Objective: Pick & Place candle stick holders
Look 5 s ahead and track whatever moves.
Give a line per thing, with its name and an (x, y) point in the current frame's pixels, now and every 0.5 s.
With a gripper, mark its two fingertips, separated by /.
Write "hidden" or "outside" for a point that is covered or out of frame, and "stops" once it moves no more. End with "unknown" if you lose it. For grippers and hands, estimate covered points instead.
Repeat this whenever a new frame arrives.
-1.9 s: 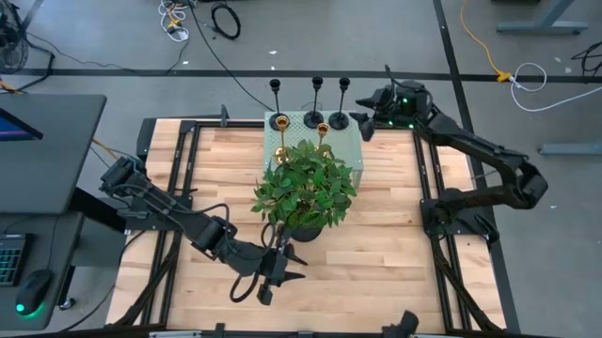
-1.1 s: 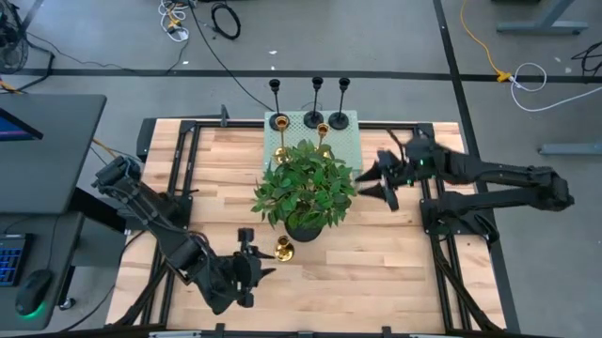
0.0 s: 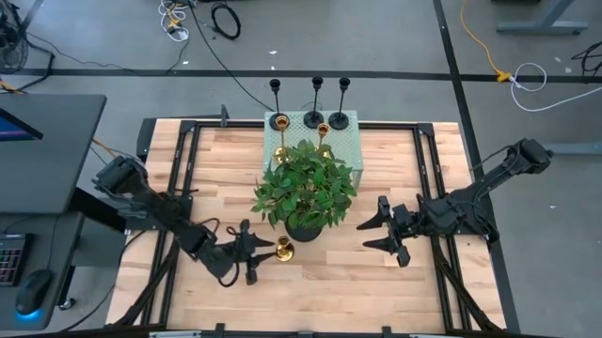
gold candlestick holder: (284, 249) (284, 249) (285, 251) (285, 251) (285, 253) (290, 266) (301, 282) (309, 289) (318, 295) stops
robot's left gripper: (275, 244)/(277, 252) (286, 246)/(286, 254) (289, 246)/(289, 251) (289, 248)/(289, 248) (289, 248)/(289, 248) (293, 261)/(293, 262) (311, 285)/(311, 285) (324, 295)/(324, 296) stops
robot's right gripper: (362, 245)/(357, 230) (362, 245)/(357, 230) (362, 245)/(357, 230) (361, 245)/(357, 230) (361, 245)/(357, 230) (361, 245)/(357, 231) (357, 259)/(351, 244) (352, 277)/(343, 261) (333, 302)/(324, 286) (324, 308)/(315, 292) (319, 307)/(313, 297)

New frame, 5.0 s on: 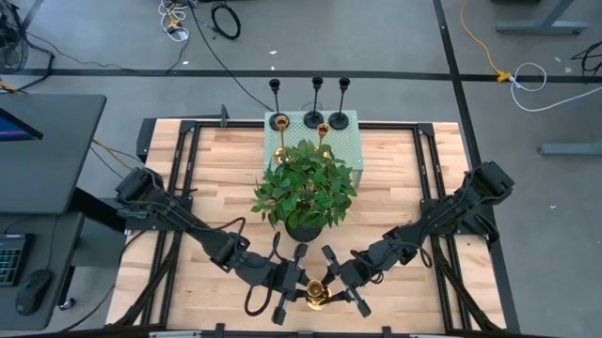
gold candlestick holder: (317, 295) (322, 295) (327, 296) (340, 279) (352, 248) (358, 214) (363, 179) (360, 162) (354, 151) (349, 145) (348, 143)
robot's left gripper: (324, 294)/(324, 295) (324, 294)/(324, 295) (325, 293)/(324, 296) (322, 298)/(320, 305) stops
robot's right gripper: (319, 307)/(313, 297) (314, 299)/(314, 298) (321, 299)/(321, 299) (336, 289)/(336, 289) (354, 247)/(354, 247) (367, 209)/(367, 209) (359, 179)/(359, 179) (354, 161)/(354, 161) (353, 149)/(353, 149) (346, 144)/(346, 144) (343, 143)/(345, 142)

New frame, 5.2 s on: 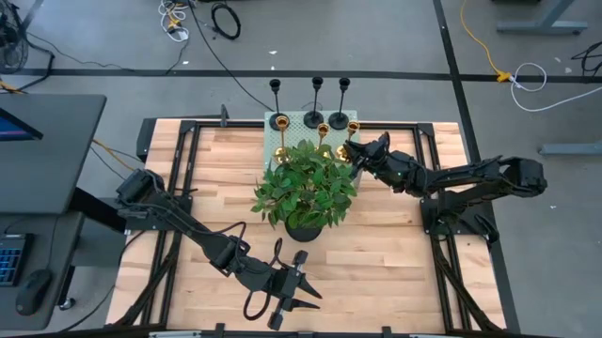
robot's left gripper: (322, 299)/(320, 307) (322, 299)/(320, 307) (322, 299)/(320, 307) (321, 299)/(319, 306) (301, 279)/(300, 287) (271, 248)/(270, 255) (273, 215)/(272, 221) (287, 203)/(287, 208) (269, 206)/(268, 211) (253, 198)/(252, 203) (234, 192)/(234, 197)
robot's right gripper: (343, 144)/(345, 141) (341, 145)/(346, 140) (347, 146)/(354, 138) (352, 175)/(355, 166) (357, 216)/(357, 205) (377, 237)/(377, 229) (400, 218)/(399, 212) (382, 215)/(382, 212) (373, 204)/(373, 202) (374, 193)/(374, 191) (375, 189)/(375, 188)

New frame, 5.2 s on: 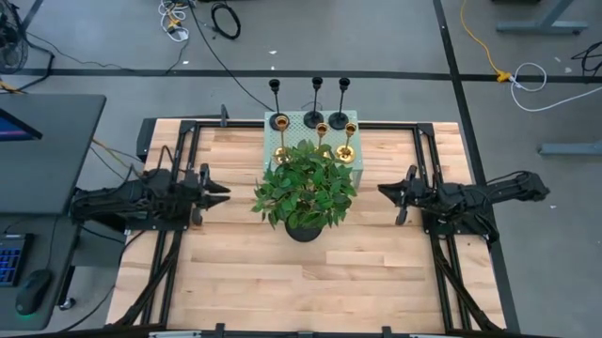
robot's right gripper: (376, 188)/(377, 186) (384, 177)/(384, 175) (380, 176)/(381, 175) (374, 195)/(374, 194) stops

